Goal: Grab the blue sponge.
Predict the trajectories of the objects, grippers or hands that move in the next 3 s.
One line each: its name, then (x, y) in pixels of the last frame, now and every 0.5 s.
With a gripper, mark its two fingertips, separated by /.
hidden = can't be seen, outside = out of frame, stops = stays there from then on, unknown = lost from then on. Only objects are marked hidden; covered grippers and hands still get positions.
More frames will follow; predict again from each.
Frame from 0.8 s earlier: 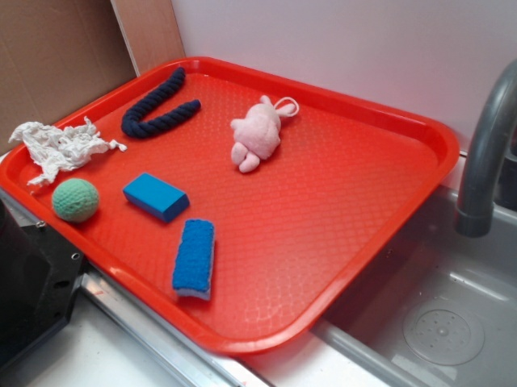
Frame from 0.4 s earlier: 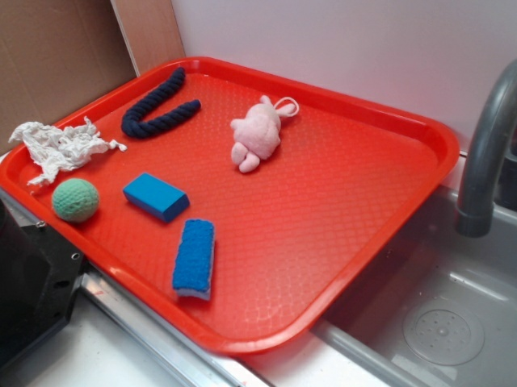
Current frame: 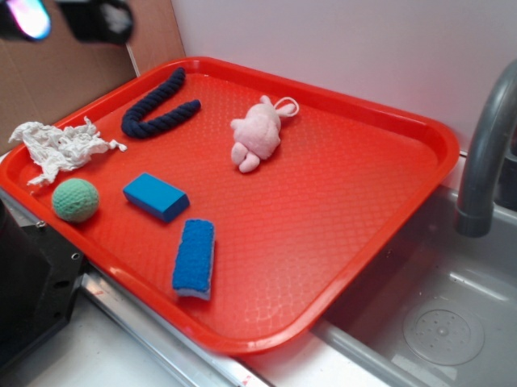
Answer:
blue sponge: (194, 259) (194, 259) (194, 259) (194, 259) (194, 259) (194, 258) (177, 189)
robot's right gripper: (57, 57)/(120, 61) (99, 162)/(167, 165) (115, 198)/(180, 206) (142, 214)/(208, 221) (178, 246)/(243, 256) (188, 270)/(250, 282) (186, 225)/(223, 238)

